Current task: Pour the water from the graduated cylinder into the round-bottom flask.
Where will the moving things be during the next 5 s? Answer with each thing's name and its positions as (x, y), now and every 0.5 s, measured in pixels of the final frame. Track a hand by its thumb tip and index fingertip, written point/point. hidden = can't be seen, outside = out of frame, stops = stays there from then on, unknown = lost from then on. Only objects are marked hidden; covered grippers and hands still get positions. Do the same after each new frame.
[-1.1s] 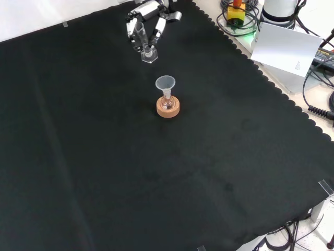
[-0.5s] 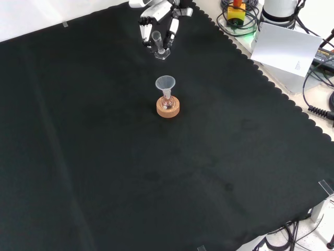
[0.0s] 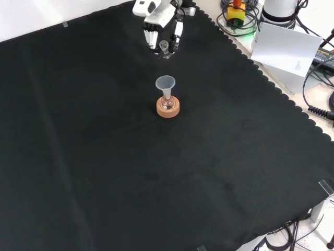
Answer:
clear graduated cylinder: (164, 49) (167, 51) (167, 53) (166, 55) stops
white five-fingered robot hand: (172, 50)/(158, 53) (174, 54)/(160, 58) (174, 57)/(161, 63) (174, 58)/(160, 66) (173, 57)/(159, 67) (173, 57)/(160, 68) (174, 57)/(161, 69) (174, 56)/(161, 68) stops

